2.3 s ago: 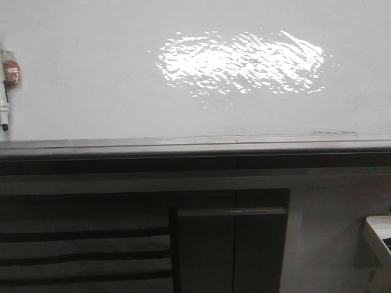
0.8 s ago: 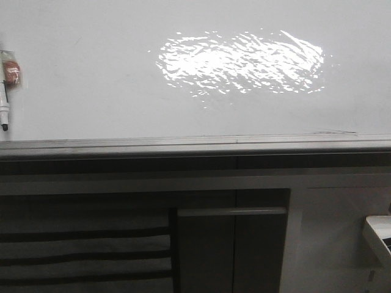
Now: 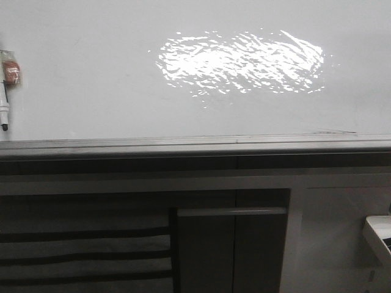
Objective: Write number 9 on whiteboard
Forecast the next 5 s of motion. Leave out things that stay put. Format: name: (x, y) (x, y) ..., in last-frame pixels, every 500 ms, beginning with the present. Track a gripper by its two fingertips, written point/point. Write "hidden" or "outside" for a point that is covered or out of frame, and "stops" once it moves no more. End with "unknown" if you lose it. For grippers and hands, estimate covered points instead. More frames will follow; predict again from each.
white marker with red magnet: (6, 79) (6, 79) (6, 79) (6, 79) (6, 79) (8, 77) (12, 69) (38, 69) (58, 71) (61, 74) (63, 77)
left gripper: outside outside outside outside (12, 85)/(2, 77) (20, 88)/(11, 73) (12, 103)/(10, 76) (23, 109)/(19, 85) (32, 116)/(26, 92) (35, 119)/(28, 96) (38, 123)/(31, 99)
right gripper: outside outside outside outside outside outside outside outside (292, 10)/(289, 5) (200, 41)/(202, 28) (107, 71)/(114, 52)

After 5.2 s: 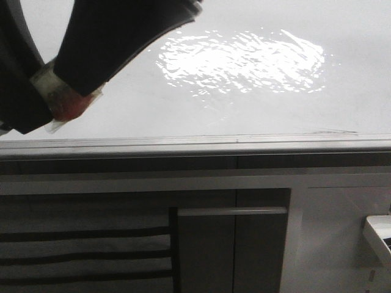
white marker with red magnet: (64, 78) (200, 48) (337, 18) (338, 20) (269, 35) (271, 45) (273, 56) (259, 63) (254, 65) (255, 65) (208, 58)
left gripper: (39, 125)/(32, 100) outside outside outside outside outside outside (134, 70)/(129, 43) (195, 93)/(178, 66) (227, 112)/(202, 84) (183, 103)/(160, 77)
right gripper: (70, 84)/(79, 61) (216, 47)/(218, 32) (363, 10)/(357, 3) (353, 13)/(363, 12) (275, 31)/(288, 34) (279, 37)/(293, 40) (282, 49)/(295, 47) (284, 54)/(287, 33) (286, 58)/(285, 27) stops

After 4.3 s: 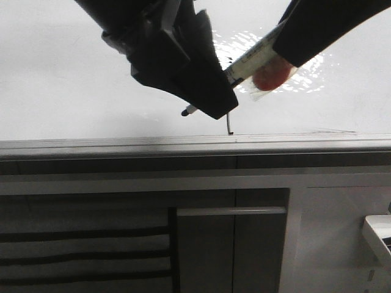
white marker with red magnet: (255, 65) (255, 65) (137, 48) (30, 40) (6, 54) stops
left gripper: (227, 112)/(205, 82) (227, 111)/(199, 85) (118, 90)/(101, 65) (31, 73)/(23, 49) outside (8, 101)/(11, 56) outside outside outside outside outside

